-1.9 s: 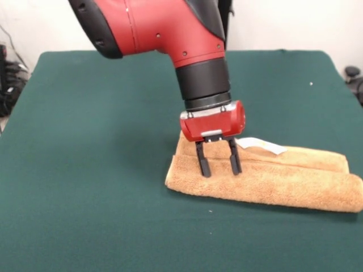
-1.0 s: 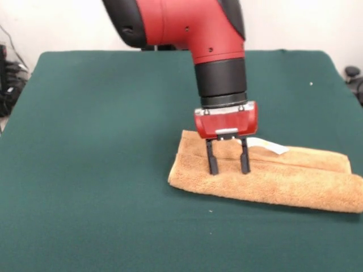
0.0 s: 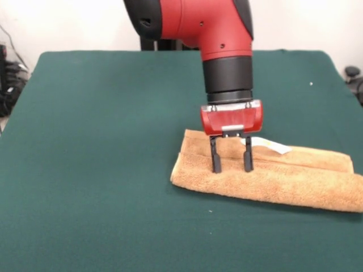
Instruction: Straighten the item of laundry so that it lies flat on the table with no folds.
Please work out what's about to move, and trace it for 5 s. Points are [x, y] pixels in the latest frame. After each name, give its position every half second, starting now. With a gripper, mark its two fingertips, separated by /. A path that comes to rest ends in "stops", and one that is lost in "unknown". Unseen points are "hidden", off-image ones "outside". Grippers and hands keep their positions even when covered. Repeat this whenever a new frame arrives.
gripper: [246, 172]/[223, 173] [245, 172]/[222, 173] [242, 161]/[218, 163] [243, 135]/[221, 136] [247, 141]/[226, 142] [248, 143]/[227, 144] [247, 143]/[226, 144] [244, 144]/[225, 146] [244, 145]/[227, 144] [244, 146]/[228, 145] [242, 147]/[228, 145]

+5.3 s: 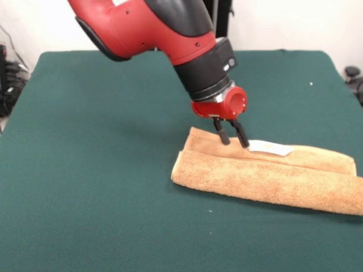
orange towel: [272, 171] [273, 171] [275, 172] [275, 172] [275, 172] [275, 172] [275, 172] [275, 172] [282, 172] [300, 172] [311, 172]
gripper: [246, 147]/[232, 144] [265, 130]/[249, 128] [264, 107]/[248, 105] [256, 111]/[238, 108] [250, 117]/[231, 113] [198, 119]/[178, 111] [142, 153]/[125, 147] [147, 178]/[134, 175] [190, 186]/[177, 184] [236, 186]/[221, 186] [249, 184]/[234, 185]

